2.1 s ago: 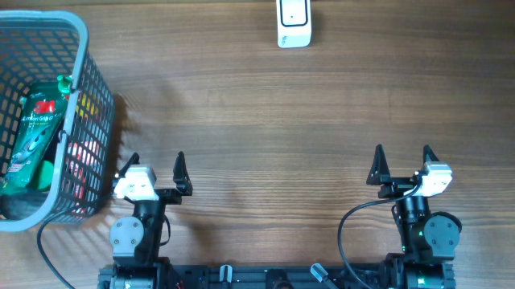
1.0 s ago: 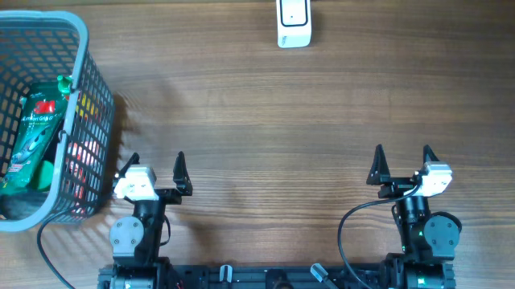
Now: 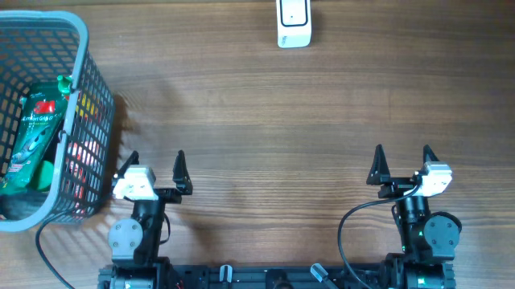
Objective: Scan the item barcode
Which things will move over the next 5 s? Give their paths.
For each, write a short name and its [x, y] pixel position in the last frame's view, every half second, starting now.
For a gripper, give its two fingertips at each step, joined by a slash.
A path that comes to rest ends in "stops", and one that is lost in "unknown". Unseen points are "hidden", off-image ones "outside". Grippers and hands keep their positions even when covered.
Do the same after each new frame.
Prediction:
robot's left gripper: [137, 151]/[180, 151] [126, 144]/[173, 146] [70, 127]/[128, 119] [52, 95]/[112, 78] [32, 88]/[90, 63] outside [6, 86]/[24, 45] [46, 92]/[59, 53] [57, 106]/[69, 67] [67, 114]/[80, 77] [80, 122]/[93, 90]

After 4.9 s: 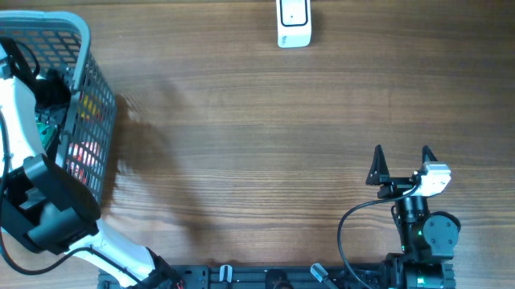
red sauce bottle with yellow label and green cap: [80, 102] [77, 109] [72, 117] [58, 110] [30, 55] [105, 68] [180, 82] [245, 97] [271, 117] [279, 130] [280, 134]
robot's left gripper: [80, 118]/[93, 85] [74, 126]/[87, 100] [70, 129]/[82, 107] [47, 112]/[59, 86] [14, 67]/[25, 36] [94, 34]/[111, 9] [188, 64]/[212, 50] [240, 100]/[266, 98] [271, 117]/[292, 130] [270, 123]/[289, 137] [269, 129]/[287, 142]

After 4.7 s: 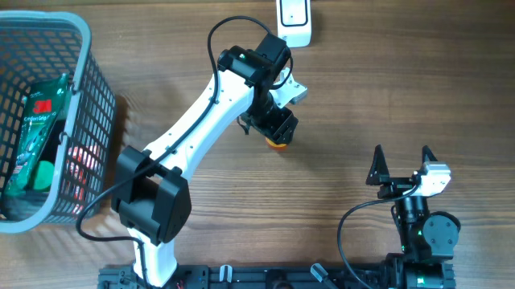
robot's left gripper: [269, 127]/[287, 141] [268, 130]/[287, 144] [269, 127]/[289, 142] [265, 123]/[293, 145] [238, 67]/[276, 93] [75, 27]/[122, 3] [11, 116]/outside [37, 126]/[15, 87] [59, 131]/[36, 98] [68, 136]/[47, 105] [66, 135]/[47, 106]

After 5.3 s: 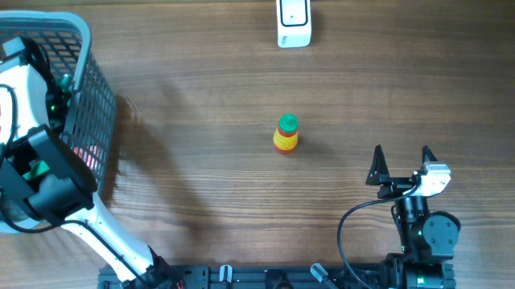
green 3M glove packet: [39, 133] [40, 132] [38, 124] [28, 81] [19, 39] [67, 22] [153, 55] [186, 94] [215, 109] [239, 116] [247, 123]
robot's left gripper: [69, 141]/[49, 112] [53, 131]/[53, 131] [39, 122]/[39, 122] [8, 100]/[8, 100] [9, 70]/[9, 70] outside [163, 42]/[164, 42] [172, 86]/[172, 86] [208, 106]/[208, 106] [231, 110]/[233, 110] [238, 122]/[245, 124]

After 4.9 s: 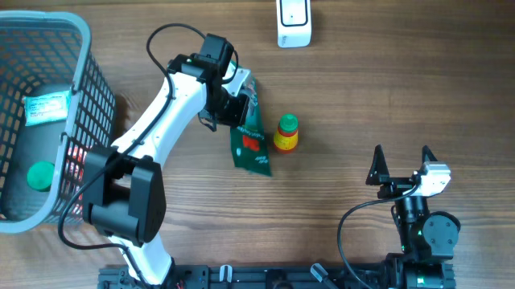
robot's left gripper: [239, 122]/[243, 122] [226, 124]/[257, 130] [213, 100]/[250, 108] [151, 50]/[195, 36] [37, 70]/[65, 28] outside/[3, 101] outside/[4, 143] [10, 208]/[38, 171] [21, 192]/[46, 155] [19, 197]/[43, 159] outside/[18, 157]

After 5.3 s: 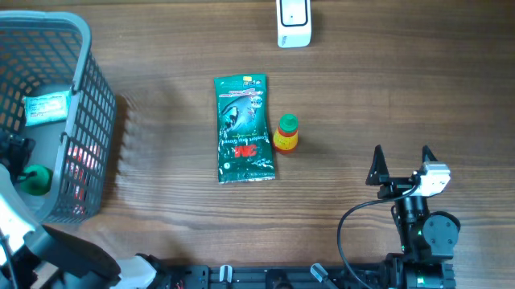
small jar with green lid: [40, 178] [42, 177] [43, 175] [43, 173] [18, 132] [40, 71] [145, 30] [247, 42] [325, 73] [343, 119] [325, 164]
robot's left gripper: [4, 196]/[24, 154] [25, 203]/[44, 164] [43, 197]/[57, 167] [44, 195]/[56, 170] [5, 161]/[16, 131] [8, 88]/[20, 60] [141, 40]/[165, 27] [258, 34]/[286, 34] [319, 66]/[347, 75] [335, 92]/[364, 106] [331, 104]/[357, 116]

